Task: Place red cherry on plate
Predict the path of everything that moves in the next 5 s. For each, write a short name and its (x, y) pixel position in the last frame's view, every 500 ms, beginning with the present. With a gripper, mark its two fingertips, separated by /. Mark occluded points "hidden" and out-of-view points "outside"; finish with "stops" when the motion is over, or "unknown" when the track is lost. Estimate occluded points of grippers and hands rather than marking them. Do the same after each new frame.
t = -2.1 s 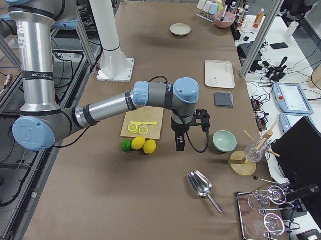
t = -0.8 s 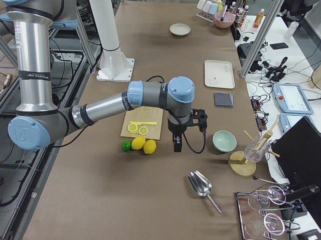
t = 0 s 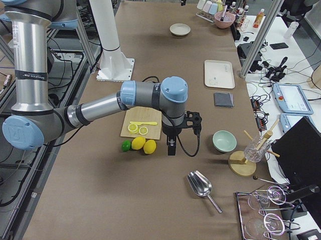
robot's left gripper: (183, 6)/(181, 7) (183, 11)/(181, 12) (182, 19)/(179, 20) (180, 23)/(178, 24) (180, 23)/(177, 25) (180, 24)/(177, 25) (179, 26)/(178, 26) (178, 28)/(178, 28) (177, 28)/(177, 28) (177, 26)/(177, 26) (182, 24)/(182, 24)
robot's right gripper: (171, 136)/(171, 154) (168, 138)/(168, 156) (168, 139)/(168, 156) (167, 139)/(167, 157) stops

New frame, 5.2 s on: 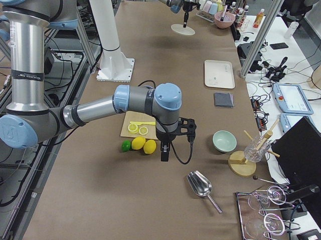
round cream plate: (183, 30) (179, 45) (174, 60) (172, 65) (170, 68) stops
robot's left gripper: (183, 28)/(183, 28) (182, 46)/(182, 46) (176, 58)/(176, 58) (171, 62)/(171, 63) (171, 63)/(171, 63) (173, 64)/(172, 64) (176, 56)/(174, 58) (181, 28)/(179, 29) (177, 10)/(175, 11) (175, 6)/(174, 7) (175, 4)/(174, 5)
robot's right gripper: (166, 141)/(165, 160) (164, 145)/(162, 163) (163, 147)/(160, 166) (161, 149)/(158, 168) (160, 150)/(157, 169) (159, 150)/(156, 170) (159, 150)/(156, 170) (166, 142)/(163, 162) (171, 128)/(172, 145) (178, 114)/(182, 130) (185, 95)/(190, 108)

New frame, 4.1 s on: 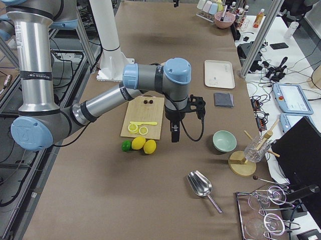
robot's left gripper: (176, 8)/(174, 9) (175, 6)/(174, 6) (175, 4)/(174, 4) (175, 3)/(174, 3) (176, 2)/(175, 2) (176, 1)/(175, 2) stops
robot's right gripper: (173, 125)/(174, 142) (180, 111)/(184, 127) (185, 91)/(190, 103) (172, 78)/(175, 89) (158, 79)/(159, 89) (152, 90)/(152, 100) (153, 93)/(152, 102) (151, 93)/(150, 102) (150, 97)/(149, 106) (149, 99)/(148, 106) (149, 101)/(149, 105)

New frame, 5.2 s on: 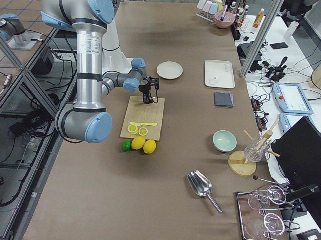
pair of dark red cherries: (148, 101) (153, 89) (159, 77) (164, 66) (169, 58) (173, 51) (173, 56) (173, 62) (172, 66) (171, 69) (170, 73)
robot's right gripper: (149, 102)/(149, 104) (150, 97)/(150, 99) (155, 84)/(154, 85) (165, 67)/(165, 68) (175, 56)/(175, 56) (173, 53)/(173, 53) (171, 58)/(171, 58) (173, 64)/(173, 65) (173, 67)/(173, 68) (170, 67)/(169, 70) (168, 63)/(167, 69)

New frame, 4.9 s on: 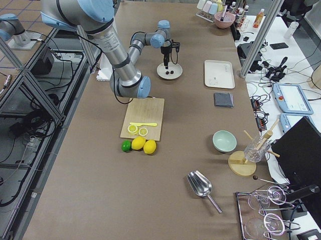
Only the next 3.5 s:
robot's left gripper: outside/(178, 1) outside/(178, 1) (178, 0)/(177, 1) outside/(178, 1) (179, 2)/(178, 4) (179, 6)/(177, 8) (179, 7)/(177, 8) (184, 4)/(183, 6)
robot's right gripper: (168, 64)/(167, 69) (167, 62)/(166, 70) (177, 70)/(178, 79) (185, 92)/(190, 102) (187, 123)/(192, 138) (191, 148)/(197, 167) (191, 150)/(196, 169) (180, 146)/(184, 165)

